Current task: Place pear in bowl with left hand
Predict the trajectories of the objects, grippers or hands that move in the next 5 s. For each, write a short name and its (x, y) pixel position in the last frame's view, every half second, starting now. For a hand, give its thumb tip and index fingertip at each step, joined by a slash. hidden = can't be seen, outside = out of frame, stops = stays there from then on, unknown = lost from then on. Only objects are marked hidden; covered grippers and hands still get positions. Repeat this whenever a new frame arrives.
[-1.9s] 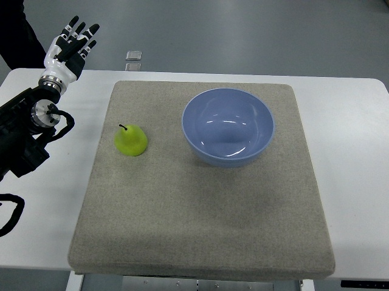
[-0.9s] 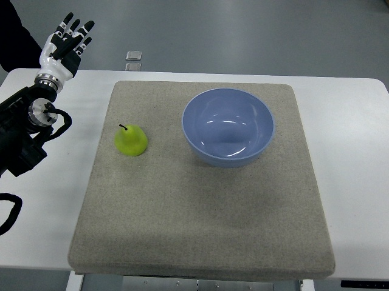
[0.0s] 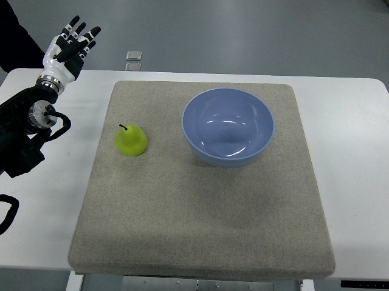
white and black robot hand: (99, 28)/(78, 16) (126, 50)/(109, 22) (138, 74)/(135, 30) (134, 102)/(153, 59) (126, 124)/(159, 86) (115, 141)/(158, 111) (107, 146)/(151, 118) (105, 150)/(150, 126) (110, 158)/(155, 135) (113, 159)/(154, 139) (119, 154)/(149, 141)

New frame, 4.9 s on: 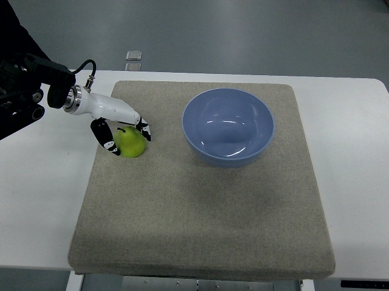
green pear: (129, 142) (128, 143) (137, 118) (146, 92) (181, 93) (211, 111) (212, 119) (214, 123) (221, 137) (222, 142) (222, 142)
white and black robot hand: (119, 154)/(150, 140) (120, 157)/(146, 143) (129, 133)/(156, 116) (139, 108)/(166, 89) (173, 110)/(202, 91) (202, 127)/(232, 109) (204, 135)/(232, 117) (205, 137)/(234, 119) (203, 138)/(243, 112) (189, 117)/(228, 82) (161, 89)/(186, 46)

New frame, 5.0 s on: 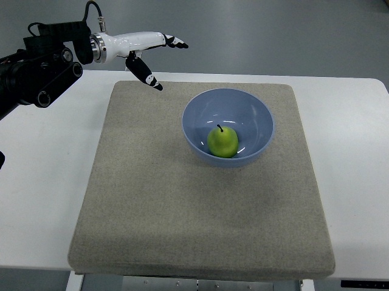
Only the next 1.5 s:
white and black robot hand: (162, 89)/(187, 47) (134, 65)/(141, 18) (126, 50)/(120, 19) (118, 35)/(99, 20)

